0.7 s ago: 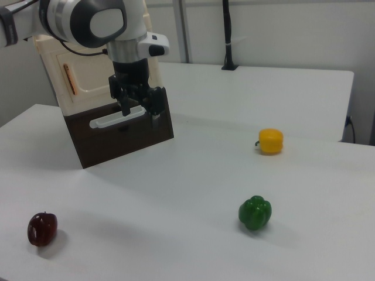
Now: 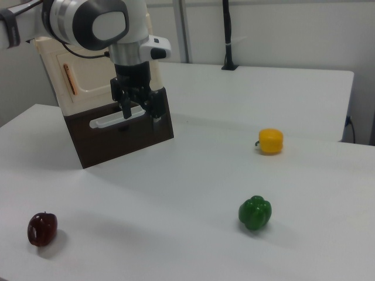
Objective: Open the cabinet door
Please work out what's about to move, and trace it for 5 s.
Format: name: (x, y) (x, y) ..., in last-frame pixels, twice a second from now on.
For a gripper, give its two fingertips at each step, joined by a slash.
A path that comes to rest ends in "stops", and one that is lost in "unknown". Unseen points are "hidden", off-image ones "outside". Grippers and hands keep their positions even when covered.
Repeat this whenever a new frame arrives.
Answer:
cream cabinet door with orange handle: (106, 68) (106, 68) (106, 68) (106, 68) (106, 68) (106, 68) (106, 68) (106, 68) (106, 68) (109, 69) (115, 73)
gripper: (155, 129)/(130, 119) (153, 131)/(127, 122) (142, 115)/(111, 109) (114, 86)/(83, 86) (92, 79)/(69, 82) (82, 80)/(72, 82) (79, 81)/(67, 83) (74, 78)/(67, 80) (73, 79)/(68, 80) (74, 82)/(70, 83) (90, 94)/(86, 94)

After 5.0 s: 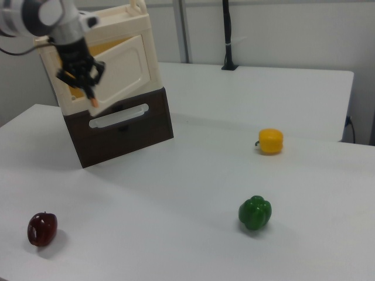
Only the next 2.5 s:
cream cabinet door with orange handle: (116, 74) (136, 72) (155, 71) (160, 71) stops
gripper: (93, 96)/(89, 97) (138, 115)/(117, 116) (158, 121)/(129, 116) (156, 125)/(129, 118) (149, 126)/(123, 118) (147, 128)/(121, 120)

